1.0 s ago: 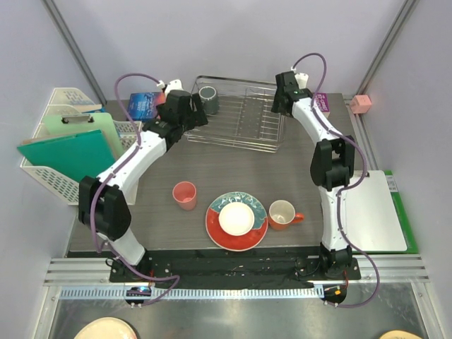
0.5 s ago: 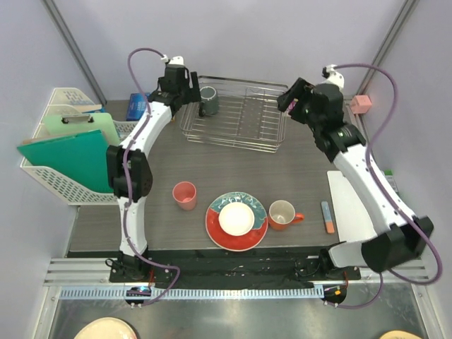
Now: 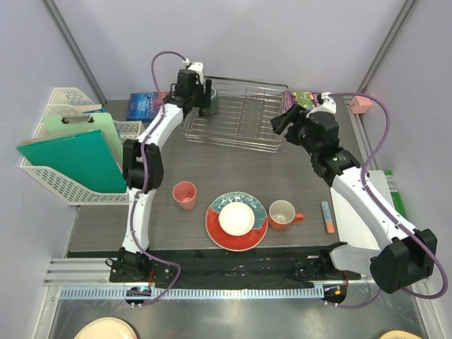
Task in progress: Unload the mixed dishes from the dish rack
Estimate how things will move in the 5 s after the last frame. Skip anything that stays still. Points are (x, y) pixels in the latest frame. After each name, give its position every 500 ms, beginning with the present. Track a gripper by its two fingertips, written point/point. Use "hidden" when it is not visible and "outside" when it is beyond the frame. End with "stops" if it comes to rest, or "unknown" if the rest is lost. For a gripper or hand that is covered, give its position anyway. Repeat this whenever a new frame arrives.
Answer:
dark grey-green mug: (208, 100) (208, 100) (208, 100) (208, 100) (209, 91) (214, 60) (228, 78) (243, 106) (247, 116) (252, 122) (257, 128)
robot's left gripper: (192, 98)/(209, 100) (198, 109)/(213, 111) (202, 112)/(210, 113) (204, 112)/(206, 112) (206, 105)/(209, 105) (219, 75)/(221, 74) (234, 93)/(233, 91) (245, 126)/(244, 125) (249, 133)/(249, 132) (254, 143)/(254, 142) (253, 144)/(253, 142)
robot's right gripper: (273, 120)/(289, 128) (267, 129)/(283, 136) (266, 132)/(281, 139) (266, 134)/(281, 142) (266, 134)/(281, 141) (270, 125)/(285, 133) (273, 116)/(285, 123) (262, 118)/(272, 122) (261, 123)/(270, 126) (252, 122)/(254, 123) (260, 126)/(262, 126)

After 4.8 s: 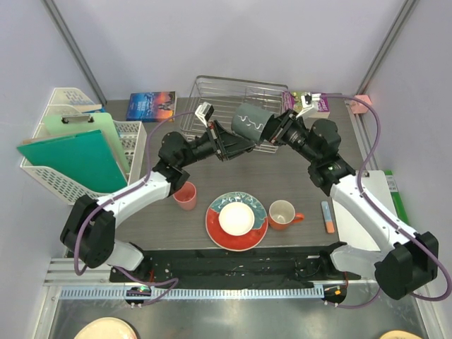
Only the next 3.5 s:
dark grey-green mug: (251, 124) (264, 133) (274, 144) (260, 154) (250, 159) (247, 165) stops
robot's left gripper: (254, 145)/(254, 143) (234, 133)/(236, 127) (200, 132)/(208, 124) (171, 134)/(185, 127) (169, 150)/(183, 143) (172, 154)/(186, 147) (174, 155)/(188, 149) (168, 156)/(189, 147)
robot's right gripper: (254, 123)/(255, 124) (278, 125)/(280, 126) (286, 146)/(289, 147) (270, 155)/(274, 155) (261, 160)/(264, 159) (257, 166)/(260, 166) (253, 168)/(261, 168) (243, 139)/(260, 140)

